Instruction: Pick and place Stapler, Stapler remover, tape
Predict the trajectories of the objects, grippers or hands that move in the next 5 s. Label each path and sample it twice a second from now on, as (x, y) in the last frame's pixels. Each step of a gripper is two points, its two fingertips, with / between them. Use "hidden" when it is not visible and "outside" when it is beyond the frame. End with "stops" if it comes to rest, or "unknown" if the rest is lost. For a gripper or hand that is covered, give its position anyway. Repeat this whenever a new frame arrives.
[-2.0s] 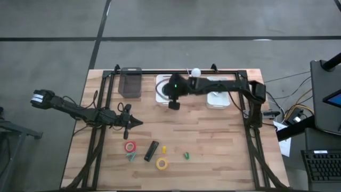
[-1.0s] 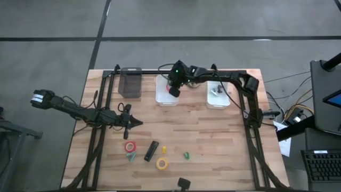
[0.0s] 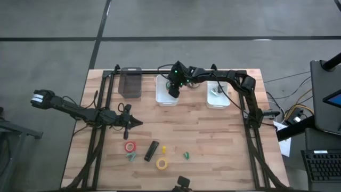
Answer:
yellow tape roll: (162, 164) (162, 164) (162, 164) (162, 164) (162, 164) (162, 164) (162, 164) (163, 164) (164, 157) (163, 126) (170, 89)
robot's right gripper: (168, 89)/(170, 85) (164, 90)/(166, 84) (159, 119)/(158, 112) (161, 152)/(159, 146) (160, 158)/(158, 152) (160, 162)/(158, 156) (161, 160)/(160, 156) (162, 159)/(162, 157) (162, 153)/(161, 152) (161, 123)/(161, 122) (170, 85)/(170, 85)

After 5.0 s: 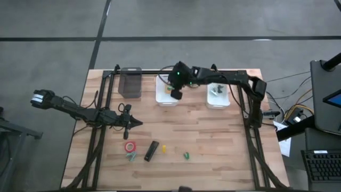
yellow tape roll: (170, 89) (171, 95) stops
robot's right gripper: (170, 85)/(170, 85) (170, 92)/(170, 91) (170, 94)/(171, 92) (170, 94)/(171, 90) (174, 114)/(174, 110) (184, 140)/(184, 136) (190, 141)/(189, 138) (184, 141)/(184, 141) (190, 154)/(190, 153) (186, 159)/(188, 151) (186, 163)/(188, 155)

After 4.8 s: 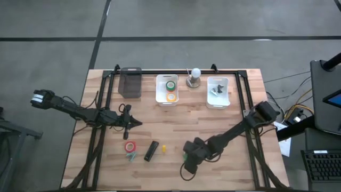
small green stapler: (186, 156) hidden hidden hidden hidden (170, 132) (168, 126) (166, 124) (166, 123) (166, 123) (160, 116)
robot's left gripper: (142, 123)/(142, 124) (142, 123)/(142, 124) (142, 123)/(142, 124) (143, 123)/(143, 124) (144, 118)/(144, 119) (150, 117)/(150, 119) (159, 119)/(160, 124) (165, 121)/(166, 126) (166, 122)/(166, 126) (166, 123)/(166, 125) (159, 114)/(160, 117)
robot's right gripper: (185, 162)/(188, 154) (186, 160)/(188, 153) (184, 153)/(185, 149) (183, 149)/(183, 146) (179, 140)/(179, 138) (169, 129)/(169, 127) (169, 125)/(169, 123) (168, 123)/(168, 122) (168, 123)/(168, 122) (168, 124)/(168, 122) (172, 125)/(173, 119)

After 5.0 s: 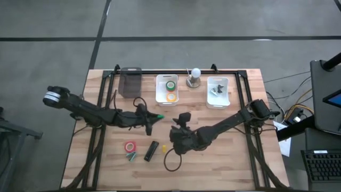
small green stapler: (160, 116) hidden hidden hidden hidden (131, 107) (132, 108) (134, 108) (138, 112) (143, 107) (134, 89)
robot's left gripper: (159, 114)/(160, 117) (134, 91)/(137, 92) (127, 82)/(129, 83) (137, 102)/(139, 104) (125, 107)/(129, 111) (127, 108)/(131, 112) (129, 108)/(134, 112) (132, 109)/(134, 111) (136, 114)/(136, 115) (143, 112)/(143, 112) (129, 87)/(129, 87)

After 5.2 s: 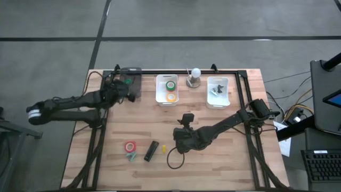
black stapler: (151, 151) (151, 151) (151, 151) (151, 151) (151, 151) (151, 151) (151, 150) (151, 149) (151, 146) (143, 123) (128, 88)
robot's left gripper: (127, 85)/(127, 85) (128, 84)/(128, 84) (129, 82)/(131, 83) (141, 90)/(144, 92) (146, 119)/(149, 123) (153, 137)/(155, 141) (153, 139)/(157, 146) (152, 141)/(157, 147) (154, 140)/(156, 144) (145, 114)/(148, 117) (129, 82)/(133, 84)

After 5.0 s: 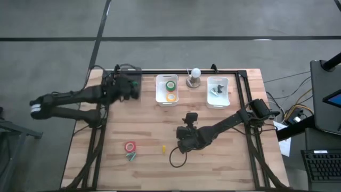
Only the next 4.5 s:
black stapler: (128, 88) (128, 79) (128, 82) (128, 84) stops
robot's left gripper: (129, 82)/(133, 84) (127, 74)/(131, 74) (127, 79)/(132, 80) (126, 81)/(131, 82) (131, 77)/(136, 79) (147, 95)/(149, 100) (156, 121)/(155, 127) (164, 134)/(162, 140) (165, 143)/(161, 148) (166, 147)/(162, 150)
robot's right gripper: (181, 126)/(183, 119) (181, 126)/(183, 119) (181, 126)/(183, 119) (181, 126)/(183, 119) (181, 126)/(182, 119) (184, 125)/(185, 118) (192, 121)/(193, 114) (190, 126)/(191, 118) (193, 127)/(195, 119) (194, 126)/(196, 118)

